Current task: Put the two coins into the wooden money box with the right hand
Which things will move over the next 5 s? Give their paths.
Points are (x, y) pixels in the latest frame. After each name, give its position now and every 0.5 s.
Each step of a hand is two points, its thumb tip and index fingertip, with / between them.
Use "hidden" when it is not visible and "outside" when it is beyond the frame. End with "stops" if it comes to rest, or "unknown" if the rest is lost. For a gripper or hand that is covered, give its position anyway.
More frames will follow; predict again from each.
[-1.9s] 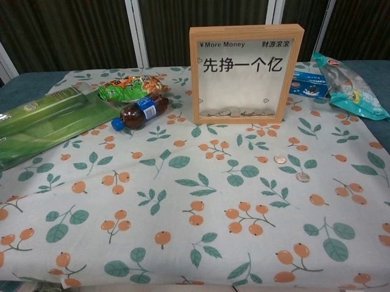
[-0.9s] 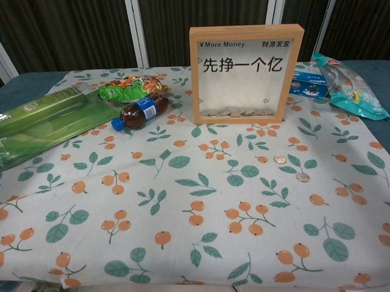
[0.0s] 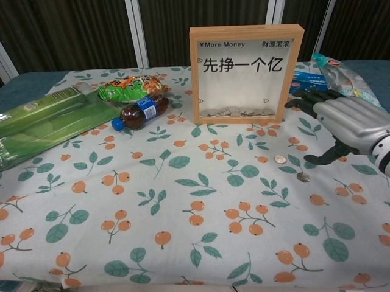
silver coin: (280, 159) (280, 159) (280, 159) (280, 159) (280, 159) (281, 160) (286, 162) (285, 165) (283, 161) (284, 155) (294, 76)
right robot hand: (305, 158)/(286, 106) (294, 168)/(283, 137) (289, 168)/(281, 147) (286, 167)/(278, 154) (285, 166)/(277, 157) (286, 166)/(278, 159) (283, 163)/(284, 160) (282, 167)/(281, 155) (282, 161)/(282, 157) (284, 155)/(284, 151) (295, 77)/(294, 71)

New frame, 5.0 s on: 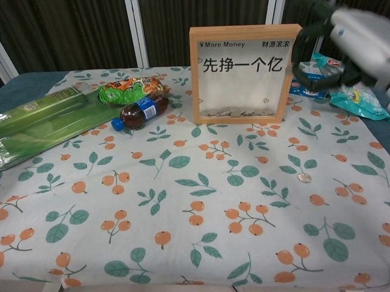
silver coin: (295, 70) hidden (251, 13) (248, 21) (243, 69) (236, 107) (235, 114) stops
right robot hand: (296, 71)/(295, 66) outside (253, 14)/(250, 10) (250, 21)/(247, 17) (254, 25)/(241, 14) (289, 18)/(282, 2) (344, 121)/(323, 54) (330, 179)/(305, 108) (310, 190)/(288, 129) (307, 189)/(294, 154) (309, 186)/(303, 171)

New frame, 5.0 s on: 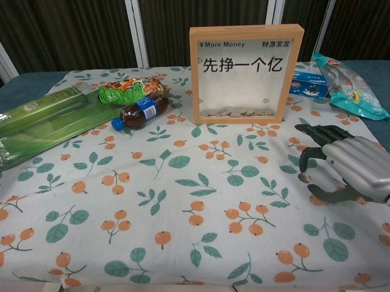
silver coin: (305, 178) (304, 178) (306, 177) (311, 180) (312, 182) (311, 182) (311, 180) (312, 175) (319, 99) hidden hidden
right robot hand: (309, 186)/(303, 171) (310, 184)/(301, 173) (310, 183)/(303, 176) (310, 184)/(305, 177) (310, 185)/(306, 175) (309, 185)/(307, 175) (308, 182)/(308, 177) (309, 176)/(309, 172) (318, 101)/(319, 95) outside outside

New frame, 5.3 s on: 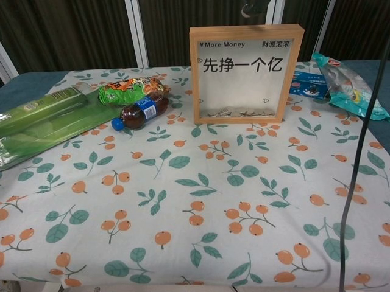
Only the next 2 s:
silver coin: (248, 11) (249, 20) (246, 43) (235, 113) (235, 113)
right robot hand: (248, 10)/(246, 6) (249, 19)/(246, 15) (250, 23)/(244, 16) (254, 22)/(238, 5) outside

